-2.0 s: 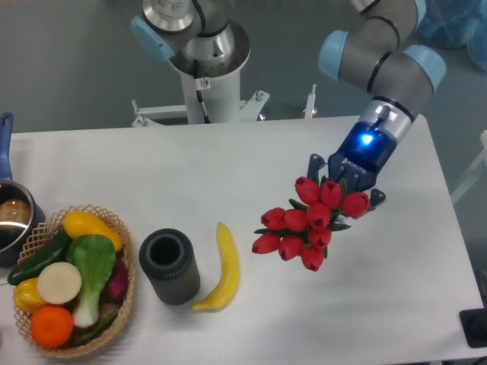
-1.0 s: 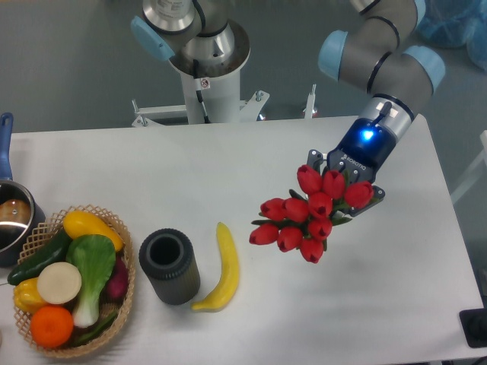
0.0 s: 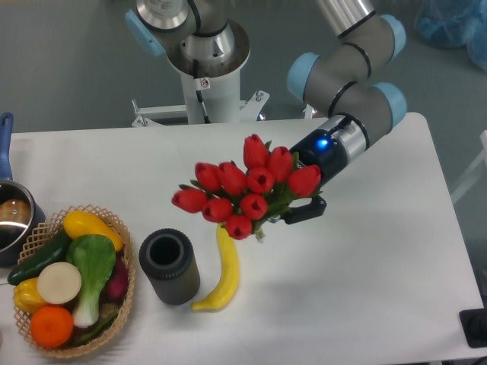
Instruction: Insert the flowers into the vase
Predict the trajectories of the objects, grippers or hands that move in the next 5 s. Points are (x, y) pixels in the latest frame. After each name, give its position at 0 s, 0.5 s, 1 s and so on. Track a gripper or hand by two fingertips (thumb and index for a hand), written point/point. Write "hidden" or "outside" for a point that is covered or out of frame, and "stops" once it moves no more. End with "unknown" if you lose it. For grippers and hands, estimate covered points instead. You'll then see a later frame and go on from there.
red tulip bouquet: (247, 190) (221, 174) (195, 158) (171, 156) (161, 171) (160, 180) (159, 186) (158, 195) (159, 204) (160, 211) (160, 215)
gripper: (254, 224)/(236, 206) (229, 204)/(211, 184) (194, 194)/(179, 173) (172, 198)/(158, 177) (161, 214)/(148, 193) (160, 216)/(147, 195) (160, 219)/(147, 198) (158, 229)/(146, 210) (162, 238)/(150, 220) (163, 244)/(151, 225) (165, 248)/(153, 230)

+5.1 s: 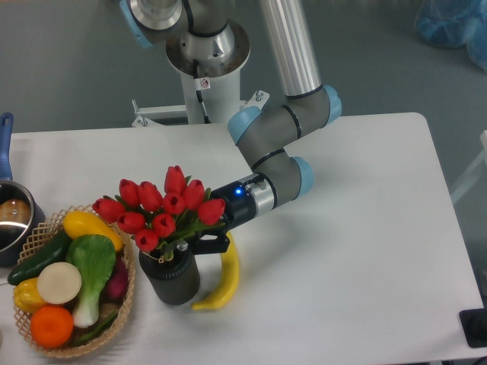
red tulip bouquet: (160, 216) (158, 219) (160, 221) (163, 220) (165, 221) (166, 224) (162, 229) (159, 235) (153, 239) stops
gripper: (165, 248)/(153, 231) (164, 251)/(152, 234) (165, 254)/(152, 235) (165, 254)/(152, 235) (167, 255)/(152, 233) (166, 256)/(150, 232) (168, 257)/(149, 229) (175, 260)/(150, 223) (184, 259)/(158, 222) (220, 251)/(190, 218) (311, 229)/(273, 202)

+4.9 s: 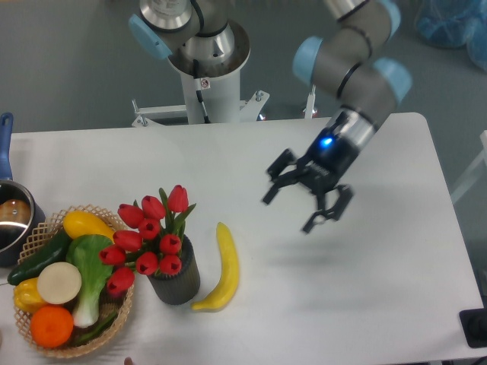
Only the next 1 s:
human hand: outside (167, 355)/(140, 352) (191, 293)/(155, 311)
gripper: (300, 231)/(264, 204) (365, 190)/(322, 171) (406, 156)/(368, 138)

